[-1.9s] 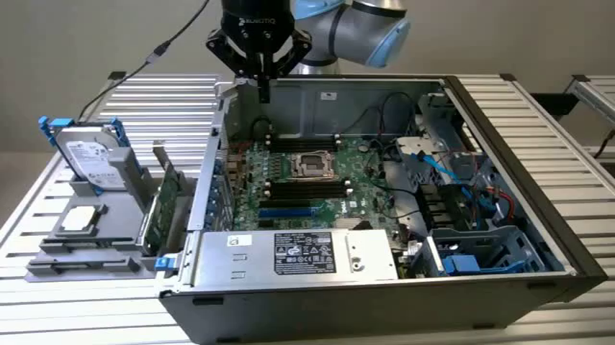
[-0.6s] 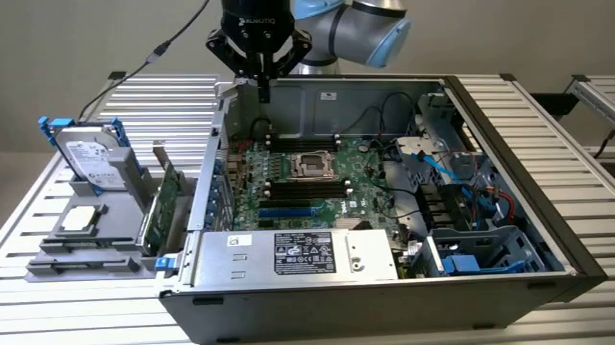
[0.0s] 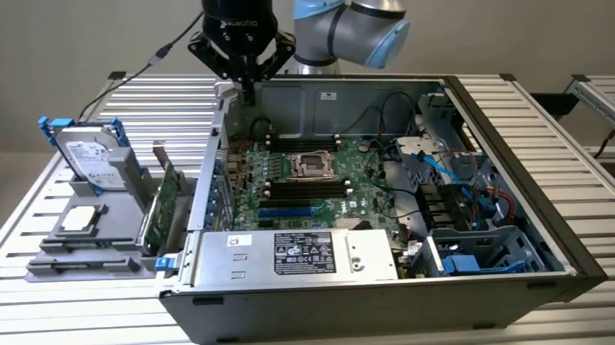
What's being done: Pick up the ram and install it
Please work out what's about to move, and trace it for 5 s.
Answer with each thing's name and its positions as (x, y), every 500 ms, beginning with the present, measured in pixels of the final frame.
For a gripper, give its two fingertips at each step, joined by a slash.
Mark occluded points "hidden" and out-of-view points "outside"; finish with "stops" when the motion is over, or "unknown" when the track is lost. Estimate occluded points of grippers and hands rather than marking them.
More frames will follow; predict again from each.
gripper: (250, 102)/(250, 102) (233, 106)/(233, 106) (216, 110)/(215, 110) (201, 114)/(201, 114) (187, 117)/(187, 117) (170, 121)/(170, 121) (152, 125)/(152, 125) (134, 129)/(133, 129) (114, 135)/(114, 135) (96, 141)/(96, 141) (81, 147)/(81, 147)

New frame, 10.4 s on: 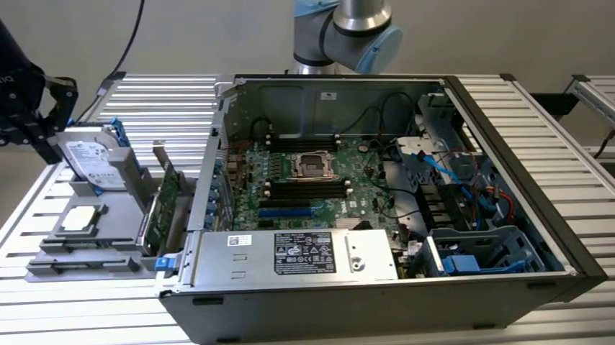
gripper: (55, 160)/(54, 160) (52, 162)/(52, 162) (50, 163)/(49, 164) (47, 165)/(46, 165) (45, 167)/(44, 167) (43, 169)/(42, 169) (43, 170)/(42, 171) (44, 172)/(43, 173) (45, 174)/(44, 174) stops

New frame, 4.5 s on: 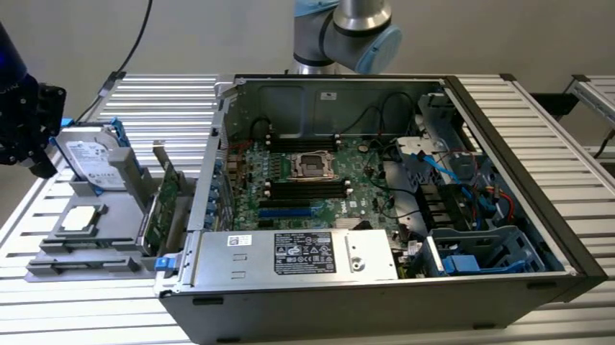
gripper: (46, 176)/(46, 176) (47, 177)/(47, 178) (49, 179)/(48, 179) (50, 181)/(50, 181) (52, 182)/(51, 183) (52, 182)/(51, 184) (56, 179)/(48, 191) (57, 185)/(49, 197) (58, 191)/(50, 203) (59, 198)/(51, 210) (60, 204)/(52, 216)

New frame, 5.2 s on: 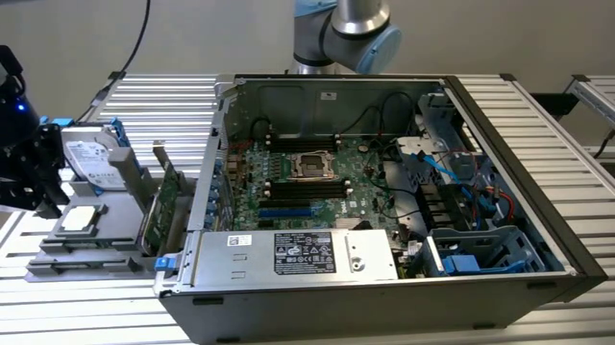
gripper: (60, 207)/(53, 219) (62, 212)/(54, 224) (64, 218)/(57, 230) (66, 225)/(59, 237) (67, 233)/(60, 245) (68, 239)/(62, 252) (71, 242)/(65, 255) (74, 246)/(68, 259) (77, 250)/(71, 263) (80, 254)/(75, 267) (84, 257)/(79, 270)

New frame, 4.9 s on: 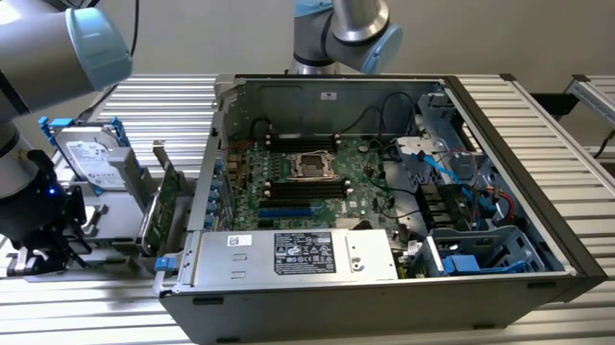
RAM stick: (81, 265) (81, 265) (81, 265) (81, 265) (81, 265) (80, 266) (80, 266) (80, 266) (80, 266) (78, 265) (70, 259)

